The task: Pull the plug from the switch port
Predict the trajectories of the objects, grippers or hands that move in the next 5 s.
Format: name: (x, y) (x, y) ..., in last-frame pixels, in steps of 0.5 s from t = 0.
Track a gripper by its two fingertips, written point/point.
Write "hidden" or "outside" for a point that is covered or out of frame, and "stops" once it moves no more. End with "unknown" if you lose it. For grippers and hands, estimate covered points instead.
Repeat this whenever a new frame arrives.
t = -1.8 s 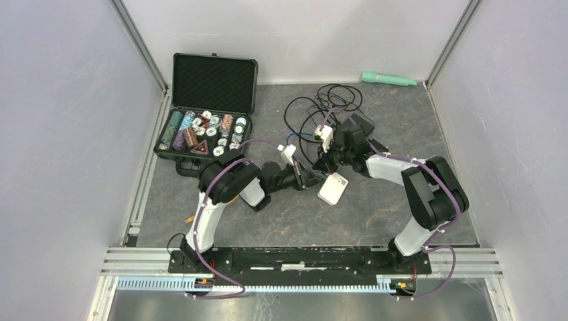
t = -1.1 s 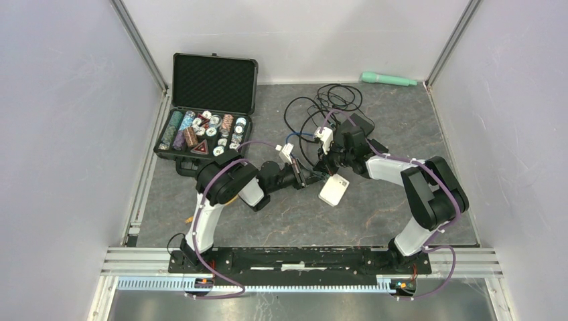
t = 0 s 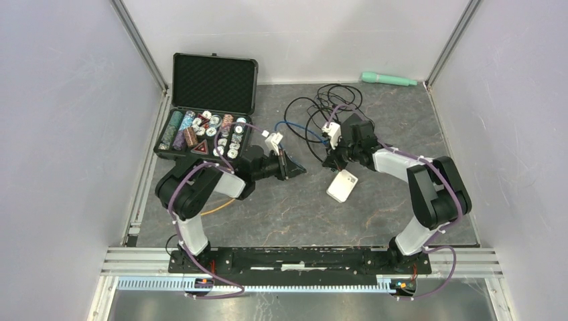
blue ethernet cable: (300, 129) (293, 133) (283, 172) (253, 184) (227, 188) stops
robot's left gripper: (304, 170)/(305, 170) (272, 179)/(272, 180) (221, 212)/(221, 214) (184, 217)/(184, 218) (182, 211)/(182, 212) (180, 200)/(185, 204) (196, 159)/(211, 172) (253, 161)/(263, 173) (272, 160)/(282, 171) (277, 162)/(288, 171) (279, 174)/(290, 177)
robot's right gripper: (323, 163)/(323, 163) (331, 160)/(331, 160) (331, 160)/(331, 160) (331, 161)/(331, 161) (331, 163)/(331, 163) (331, 163)/(331, 163) (324, 167)/(324, 167) (312, 176)/(316, 166) (323, 181)/(331, 160) (324, 188)/(332, 168) (316, 174)/(322, 162)

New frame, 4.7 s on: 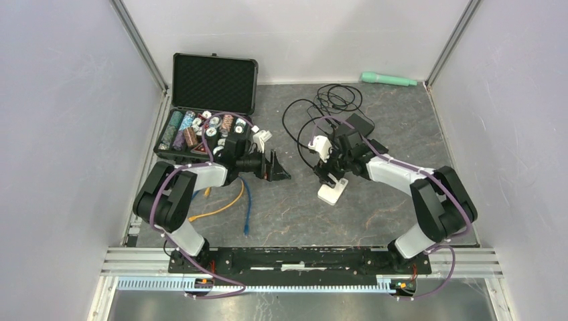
small white network switch: (333, 190) (333, 188) (325, 177) (319, 173) (319, 176) (316, 179) (308, 183) (305, 186) stops
robot's left gripper: (279, 172)/(290, 176) (278, 176)/(289, 179) (284, 180)/(296, 184) (298, 172)/(310, 179) (310, 176)/(316, 181) (313, 178)/(315, 180) (300, 184)/(301, 188) (296, 187)/(296, 192) stops
robot's right gripper: (320, 181)/(328, 164) (313, 172)/(318, 163) (310, 156)/(310, 156) (307, 149)/(307, 149) (307, 150)/(307, 150) (307, 151)/(310, 148) (319, 164)/(323, 150) (317, 185)/(317, 173) (312, 183)/(312, 173) stops

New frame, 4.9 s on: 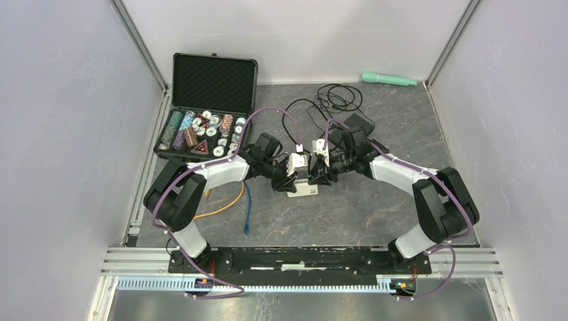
robot's right gripper: (308, 182)/(308, 176) (308, 180)/(308, 173) (308, 179)/(308, 176) (308, 176)/(308, 173) (309, 174)/(309, 171) (307, 174)/(308, 171) (311, 173)/(311, 170) (310, 173)/(311, 169) (313, 173)/(313, 164) (311, 176)/(311, 170) (312, 174)/(311, 171)

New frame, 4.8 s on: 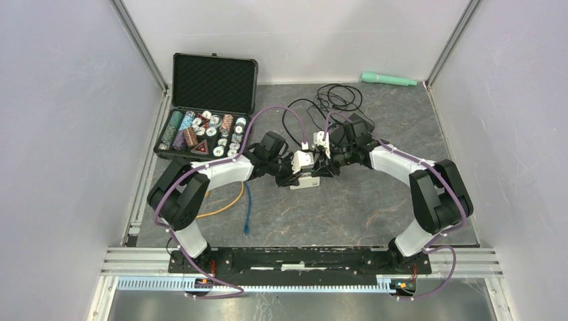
small white network switch: (304, 181) (304, 179) (303, 176) (300, 173) (296, 168) (291, 166) (285, 165) (281, 165) (280, 164) (286, 166) (287, 167)
robot's left gripper: (298, 179)/(299, 184) (297, 178)/(298, 182) (295, 174)/(297, 179) (295, 174)/(297, 179) (290, 169)/(292, 174) (282, 162)/(285, 167) (269, 166)/(272, 170) (270, 166)/(273, 171) (270, 167)/(276, 182) (272, 178)/(279, 201) (278, 169)/(291, 182)
robot's right gripper: (311, 175)/(311, 171) (311, 173)/(311, 170) (312, 170)/(312, 167) (311, 169)/(312, 167) (313, 169)/(316, 159) (325, 158)/(330, 149) (321, 146)/(330, 135) (306, 149)/(312, 143) (310, 150)/(310, 150) (321, 166)/(321, 166) (322, 171)/(322, 171)

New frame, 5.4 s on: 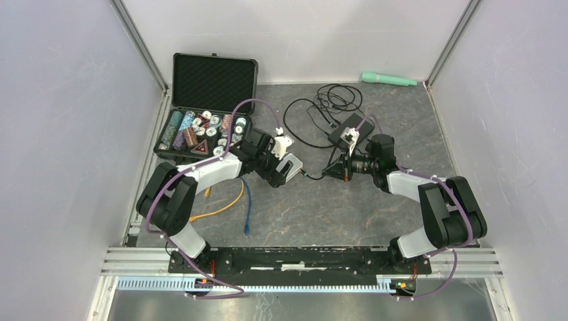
small white network switch: (288, 168) (288, 167) (287, 166) (285, 164) (280, 157) (281, 154) stops
robot's left gripper: (269, 168)/(284, 182) (275, 166)/(290, 180) (276, 169)/(288, 182) (271, 163)/(284, 176) (264, 153)/(277, 167) (268, 148)/(280, 163) (269, 150)/(281, 166) stops
robot's right gripper: (322, 172)/(322, 172) (323, 173)/(323, 173) (324, 174)/(324, 173) (332, 179)/(335, 165) (321, 158)/(324, 142) (302, 164)/(305, 157) (296, 159)/(298, 155) (296, 160)/(297, 158) stops

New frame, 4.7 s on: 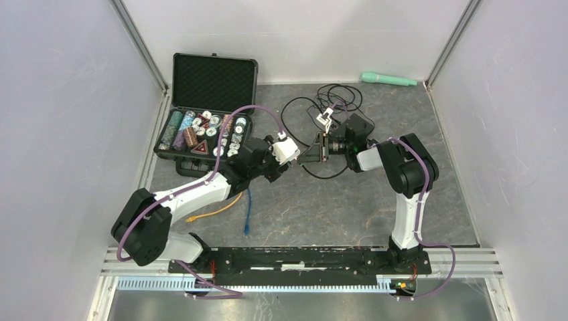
small white network switch: (284, 153) (285, 154) (287, 155) (290, 156) (290, 156) (289, 155) (289, 155) (288, 155) (288, 156) (283, 158) (269, 165)
robot's left gripper: (271, 151)/(283, 167) (272, 151)/(284, 167) (273, 155)/(283, 172) (276, 155)/(286, 172) (276, 153)/(287, 169) (276, 156)/(286, 173) (276, 155)/(286, 172) (275, 157)/(285, 173) (274, 157)/(284, 173) (271, 155)/(283, 170) (253, 164)/(263, 179)
robot's right gripper: (297, 161)/(298, 160) (297, 161)/(297, 160) (298, 165)/(298, 165) (301, 167)/(301, 167) (300, 162)/(300, 162) (302, 167)/(302, 167) (301, 164)/(301, 164) (300, 168)/(300, 168) (300, 166)/(300, 166) (304, 173)/(304, 173) (312, 175)/(312, 175)

